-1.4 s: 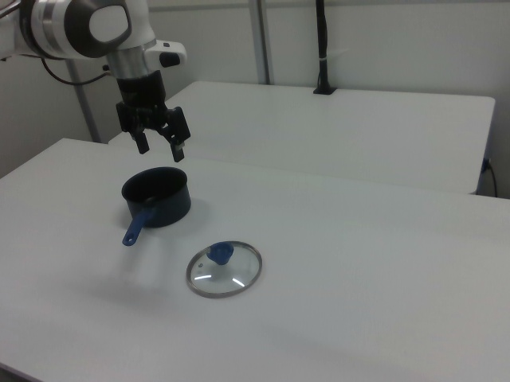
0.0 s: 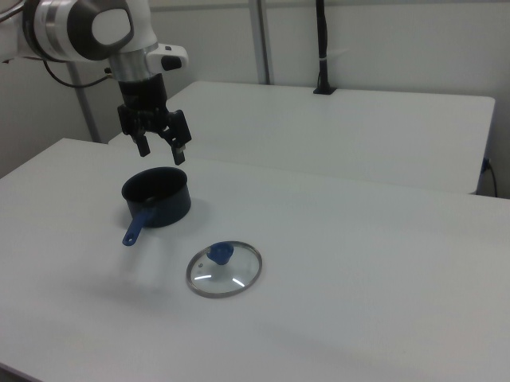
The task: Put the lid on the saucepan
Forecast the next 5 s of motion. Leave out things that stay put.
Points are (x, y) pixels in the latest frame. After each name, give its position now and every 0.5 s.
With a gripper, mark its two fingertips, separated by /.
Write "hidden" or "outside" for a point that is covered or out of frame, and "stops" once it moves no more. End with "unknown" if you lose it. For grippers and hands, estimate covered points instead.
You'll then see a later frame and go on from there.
glass lid with blue knob: (224, 268) (224, 268) (224, 268) (224, 268) (224, 264) (225, 253) (226, 242) (216, 228) (188, 208) (160, 187) (149, 176)
gripper: (180, 163)/(149, 156) (181, 165)/(149, 158) (201, 185)/(164, 181) (237, 236)/(200, 234) (239, 254)/(204, 252) (237, 260)/(209, 258) (234, 256)/(211, 255) (230, 206)/(208, 203) (181, 165)/(164, 158) (151, 173)/(137, 166) (152, 174)/(139, 166)

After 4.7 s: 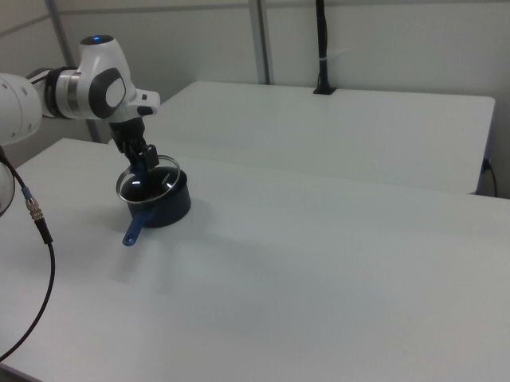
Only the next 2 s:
gripper: (152, 176)/(138, 168) (152, 173)/(139, 165) (155, 177)/(141, 169) (161, 170)/(140, 157) (172, 167)/(146, 162)

